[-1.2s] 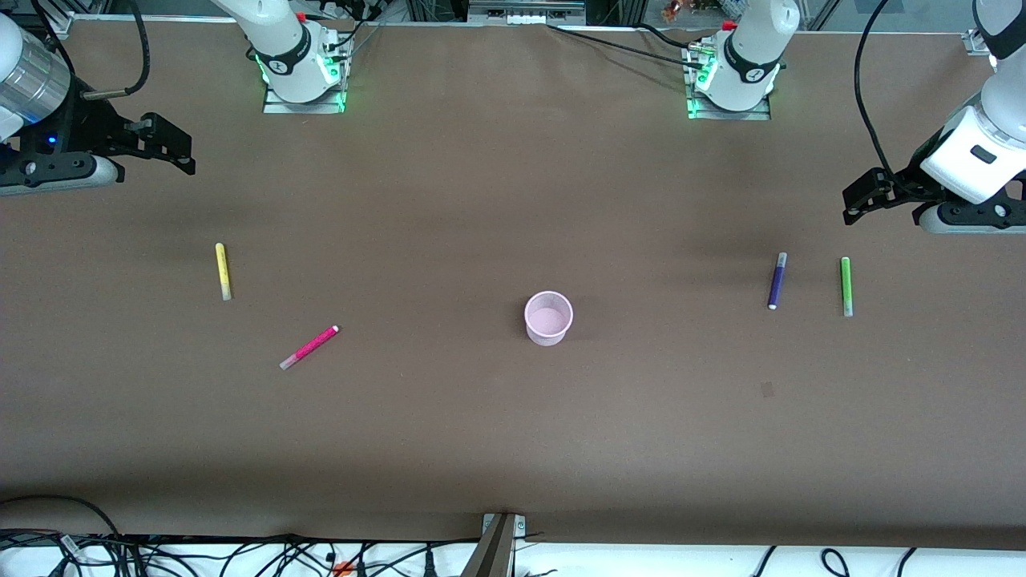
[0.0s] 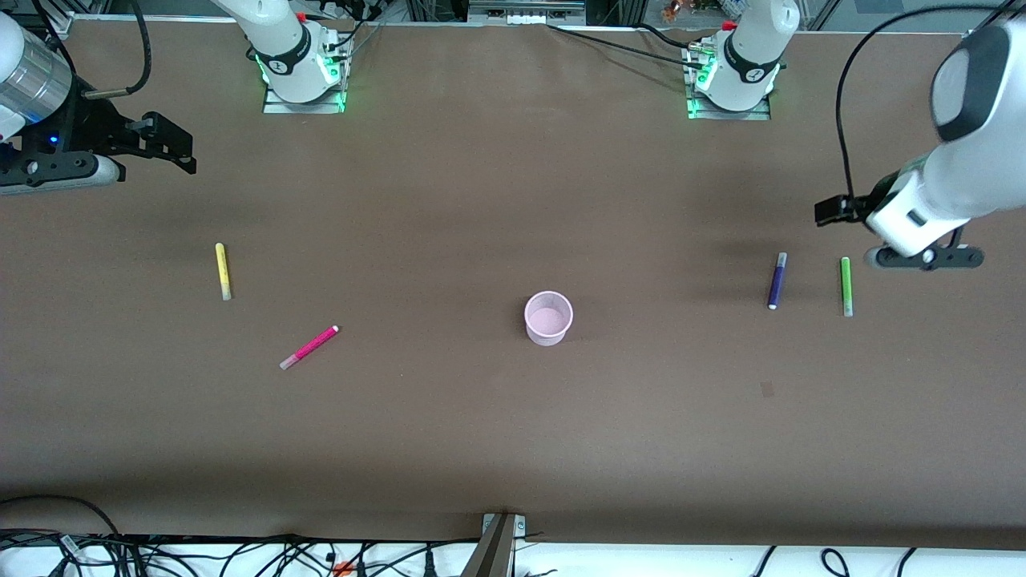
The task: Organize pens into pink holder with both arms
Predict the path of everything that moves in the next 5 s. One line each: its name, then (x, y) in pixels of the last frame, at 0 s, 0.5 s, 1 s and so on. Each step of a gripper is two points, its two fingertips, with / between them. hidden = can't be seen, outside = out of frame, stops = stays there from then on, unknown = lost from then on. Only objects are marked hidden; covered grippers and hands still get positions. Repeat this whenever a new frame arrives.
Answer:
purple pen: (778, 280) (778, 280) (778, 280) (776, 280) (774, 279) (762, 277) (743, 274) (677, 292) (608, 311) (543, 328) (542, 319)
robot's left gripper: (820, 221)/(877, 221) (782, 290)/(831, 296) (757, 302)/(799, 310) (754, 294)/(794, 304) (763, 296)/(774, 299) (766, 284)/(774, 286) (732, 293)/(740, 296) (632, 289)/(635, 295) (547, 334)/(551, 343) (533, 326)/(536, 336) (530, 289)/(541, 331)
robot's right gripper: (126, 175)/(191, 169) (126, 175)/(190, 169) (124, 178)/(189, 171) (124, 179)/(189, 172) (124, 179)/(189, 172) (125, 179)/(190, 172) (125, 180)/(190, 173) (132, 195)/(196, 188) (173, 238)/(230, 231) (205, 279)/(258, 274) (282, 306)/(322, 319)

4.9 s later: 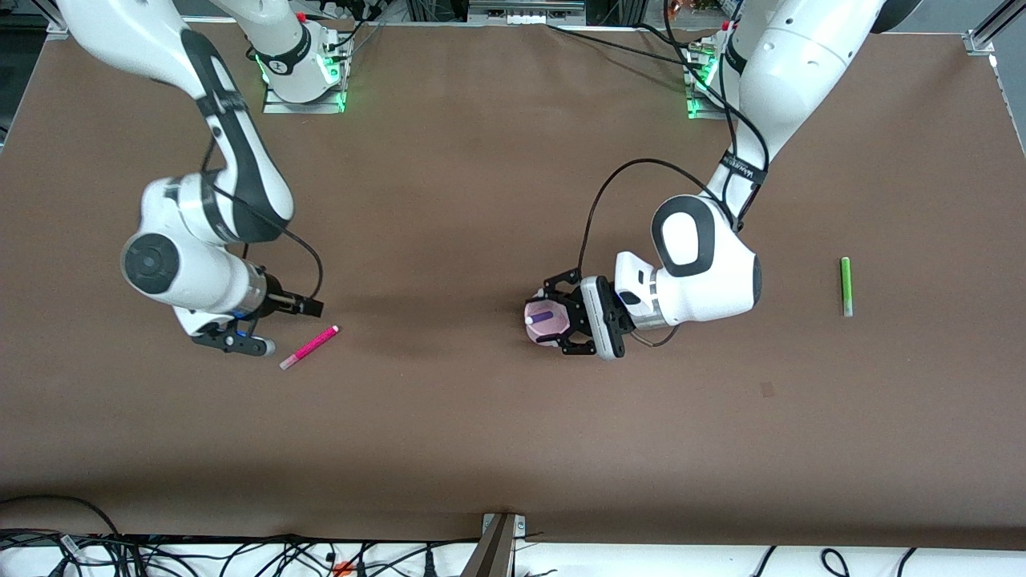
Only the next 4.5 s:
pink pen: (309, 346) (309, 346) (309, 346) (314, 345) (347, 333) (427, 286) (525, 274) (566, 287) (569, 299) (557, 313)
robot's left gripper: (529, 304)/(538, 338) (558, 247)/(579, 292) (647, 219)/(687, 253) (789, 263)/(852, 288) (871, 251)/(948, 267) (866, 213)/(933, 218) (858, 209)/(924, 213) stops
robot's right gripper: (269, 302)/(313, 311) (292, 310)/(328, 327) (305, 324)/(336, 343) (320, 330)/(330, 337) (358, 310)/(364, 315) (438, 273)/(443, 279) (542, 263)/(544, 272) (578, 281)/(579, 290) (582, 294)/(582, 303) (572, 295)/(575, 324)

